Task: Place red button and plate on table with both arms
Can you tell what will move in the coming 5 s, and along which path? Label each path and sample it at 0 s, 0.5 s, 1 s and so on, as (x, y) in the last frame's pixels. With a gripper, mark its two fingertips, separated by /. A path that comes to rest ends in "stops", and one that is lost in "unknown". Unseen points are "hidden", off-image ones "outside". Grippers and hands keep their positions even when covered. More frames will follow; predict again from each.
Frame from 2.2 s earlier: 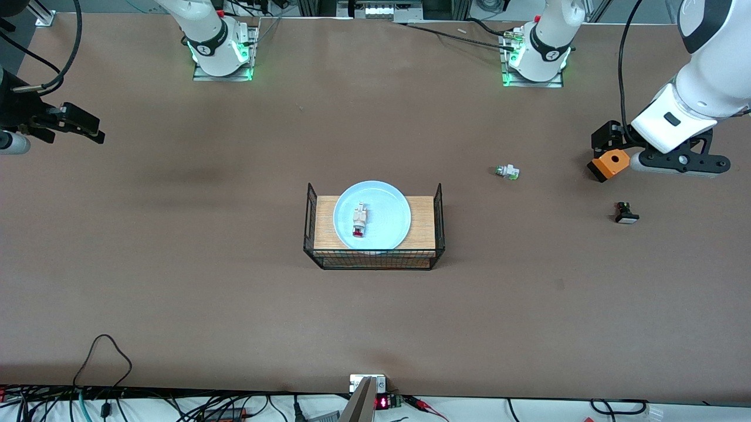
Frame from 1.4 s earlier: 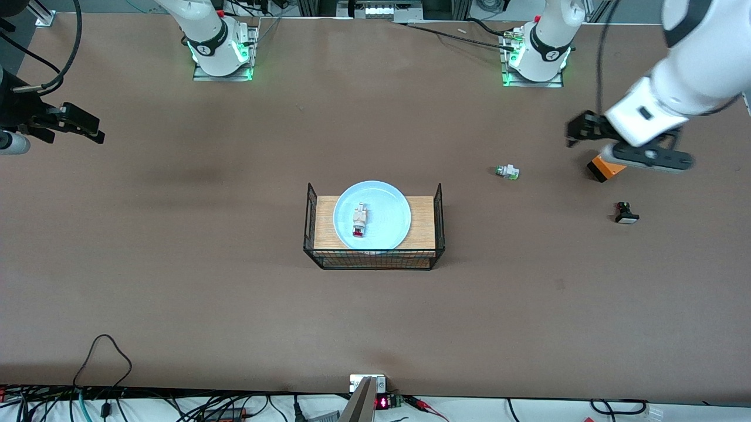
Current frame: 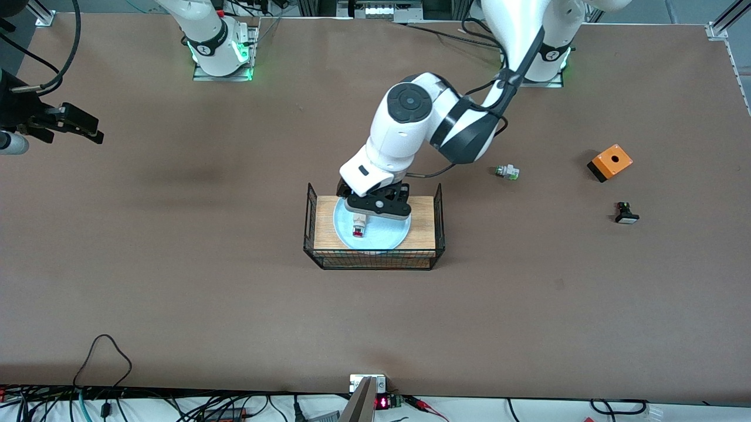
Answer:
red button with white body: (359, 220) (359, 220) (359, 220) hidden hidden hidden hidden hidden hidden (574, 219) (574, 219)
robot's left gripper: (348, 204)/(385, 210) (344, 213)/(379, 219) (351, 221)/(368, 224) (370, 205)/(383, 206) (473, 186)/(489, 189) (565, 216)/(578, 219) (571, 220)/(583, 223) (565, 224)/(587, 230) (567, 209)/(604, 217) (592, 173)/(634, 176) (601, 168)/(644, 169)
robot's right gripper: (53, 141)/(99, 142) (51, 141)/(97, 142) (50, 141)/(96, 142) (51, 142)/(96, 143) (53, 148)/(98, 149) (58, 152)/(103, 153) (81, 151)/(123, 156) (229, 137)/(260, 158) (318, 159)/(340, 186) (328, 176)/(350, 202) (328, 185)/(348, 209)

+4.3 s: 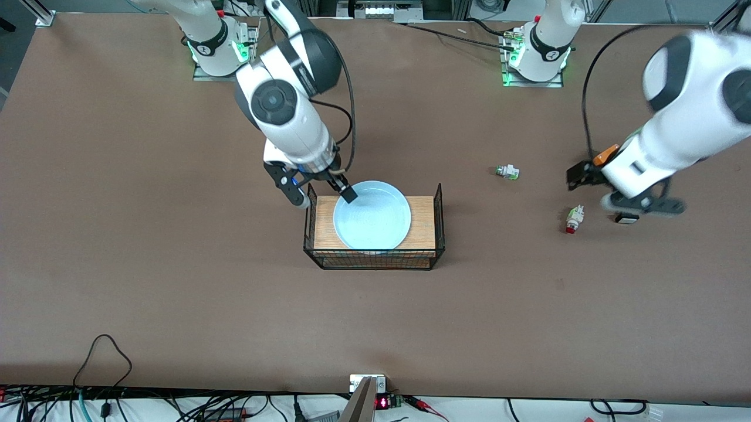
light blue plate: (372, 217) (372, 217) (372, 217) (371, 216) (376, 211) (381, 206) (322, 208) (203, 216) (175, 205) (182, 212) (190, 211)
robot's left gripper: (572, 186)/(613, 190) (600, 171)/(644, 172) (600, 164)/(643, 166) (599, 164)/(643, 166) stops
robot's right gripper: (327, 172)/(349, 198) (329, 181)/(350, 206) (333, 189)/(345, 206) (339, 196)/(343, 201) (344, 195)/(345, 197) (353, 179)/(354, 179) (291, 181)/(292, 181) (159, 201)/(160, 201) (123, 199)/(124, 199) (144, 213)/(145, 213) (160, 210)/(161, 210)

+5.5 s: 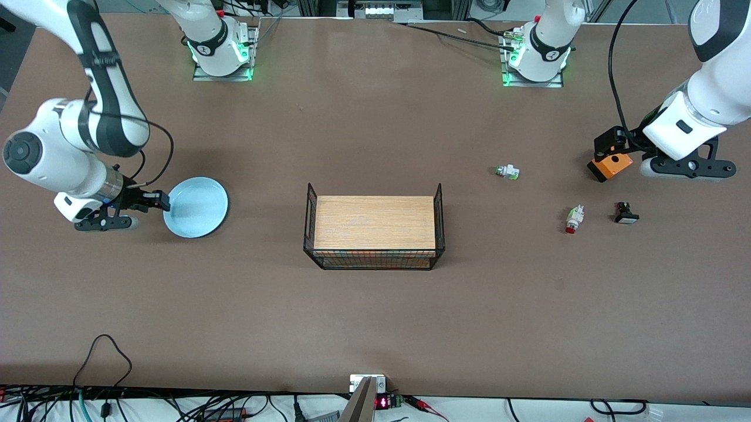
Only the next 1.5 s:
robot's right gripper: (147, 211)/(167, 209) (117, 195)/(156, 193) (55, 174)/(103, 174) (40, 159)/(88, 161)

